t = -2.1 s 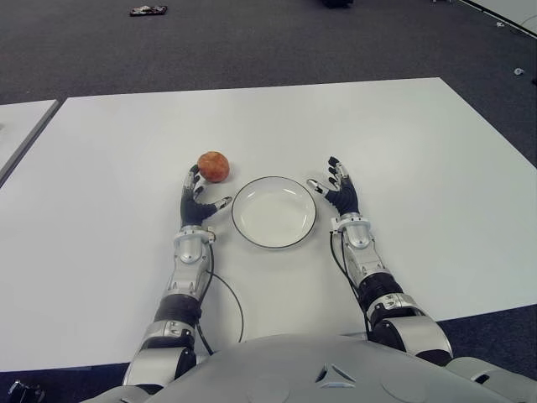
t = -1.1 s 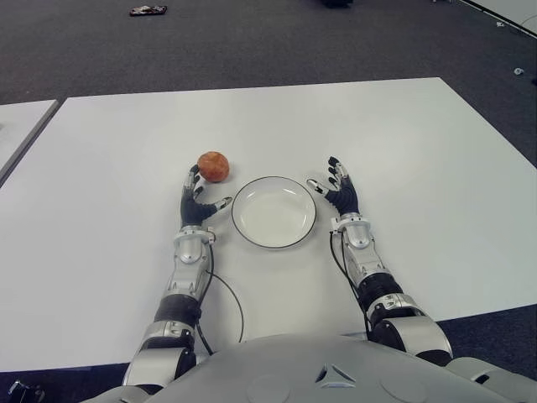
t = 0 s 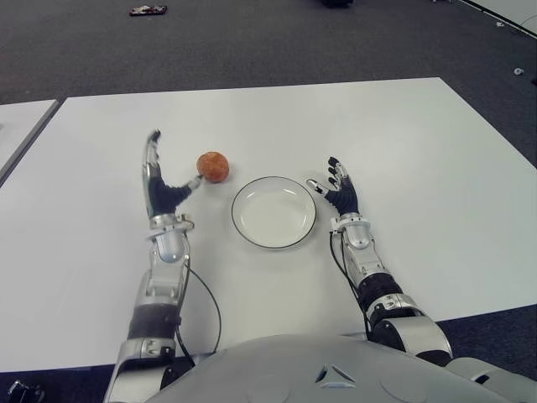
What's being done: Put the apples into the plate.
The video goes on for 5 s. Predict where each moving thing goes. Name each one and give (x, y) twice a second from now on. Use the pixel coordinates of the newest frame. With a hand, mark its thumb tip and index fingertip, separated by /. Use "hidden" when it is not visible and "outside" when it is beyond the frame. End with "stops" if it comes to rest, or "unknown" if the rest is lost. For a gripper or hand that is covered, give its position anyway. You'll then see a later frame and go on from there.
left robot hand: (201, 176)/(158, 131) (192, 151)/(144, 98) (196, 140)/(157, 86) (219, 148)/(197, 98) (234, 162)/(226, 113) (230, 165)/(230, 116) (223, 165)/(230, 116) (210, 160)/(222, 111) stops

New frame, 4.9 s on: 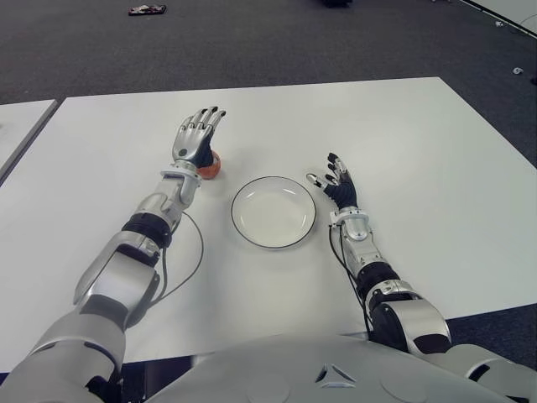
left robot hand: (212, 160)/(226, 112) (223, 159)/(216, 109) (221, 159)/(206, 112) (220, 161)/(203, 116) (218, 162)/(201, 120) (216, 167)/(202, 125) (215, 171)/(203, 131) (214, 175)/(204, 136) (214, 177)/(205, 138) stops

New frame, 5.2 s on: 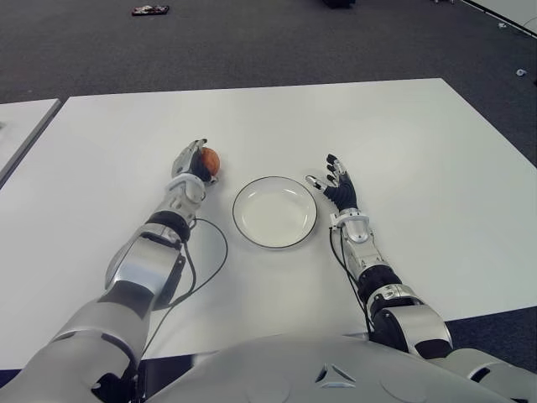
red apple: (205, 162) (208, 164) (212, 165) (215, 167) (216, 168) (217, 169) (216, 163) (222, 127) (239, 100) (266, 102) (295, 126)
left robot hand: (216, 179)/(206, 140) (218, 179)/(212, 144) (224, 179)/(214, 147) (230, 179)/(216, 150) (233, 178)/(216, 151) (234, 178)/(216, 152) (232, 172)/(213, 147) (242, 139)/(219, 107) (262, 116)/(238, 74) (288, 125)/(269, 72) (314, 155)/(306, 96)

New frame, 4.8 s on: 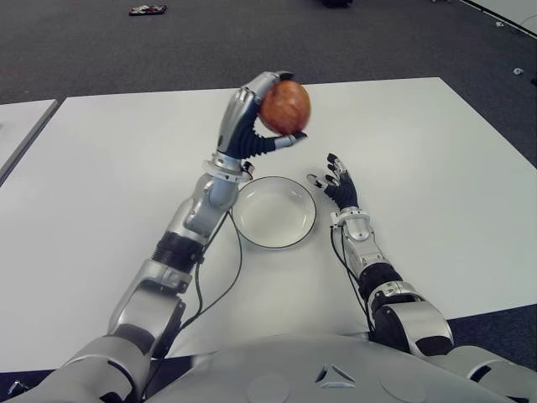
red apple: (284, 107) (310, 154) (306, 181) (294, 183) (281, 185) (271, 186) (268, 185) (268, 185) (268, 189) (269, 193) (269, 197)
left robot hand: (306, 135)/(292, 75) (325, 184)/(326, 127) (314, 207)/(323, 159) (301, 207)/(310, 162) (287, 208)/(296, 165) (277, 208)/(286, 168) (275, 206)/(283, 166) (274, 207)/(283, 167) (273, 211)/(283, 166) (273, 216)/(282, 165) (273, 221)/(280, 164)

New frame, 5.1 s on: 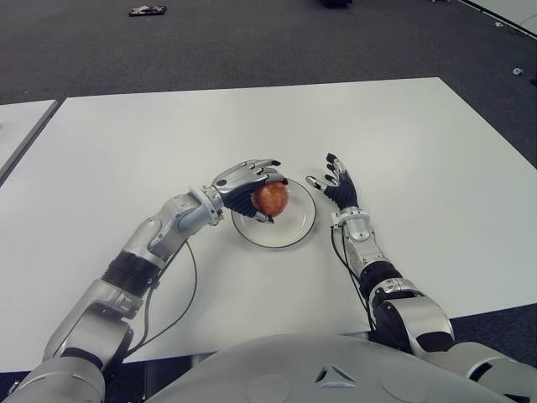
red apple: (269, 198) (268, 197) (267, 199) (260, 191) stops
left robot hand: (273, 222)/(280, 164) (271, 220)/(287, 164) (269, 217)/(287, 163) (268, 214)/(289, 167) (267, 214)/(289, 167) (266, 212)/(288, 165) (265, 192)/(276, 134) (246, 149)/(221, 83) (240, 134)/(203, 78) (234, 136)/(194, 87) (229, 143)/(188, 100)

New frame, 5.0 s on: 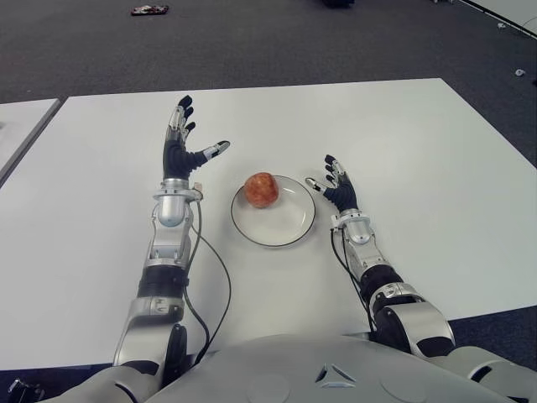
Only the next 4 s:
left robot hand: (229, 143)/(188, 100) (229, 158)/(191, 119) (230, 169)/(192, 134) (234, 182)/(194, 152) (233, 188)/(193, 158) (236, 192)/(196, 162) stops
right robot hand: (305, 180)/(328, 157) (305, 180)/(328, 157) (305, 181)/(328, 157) (306, 181)/(328, 157) (306, 181)/(329, 157) (307, 181)/(329, 158) (309, 180)/(332, 158) (312, 178)/(337, 157) (315, 176)/(341, 157)

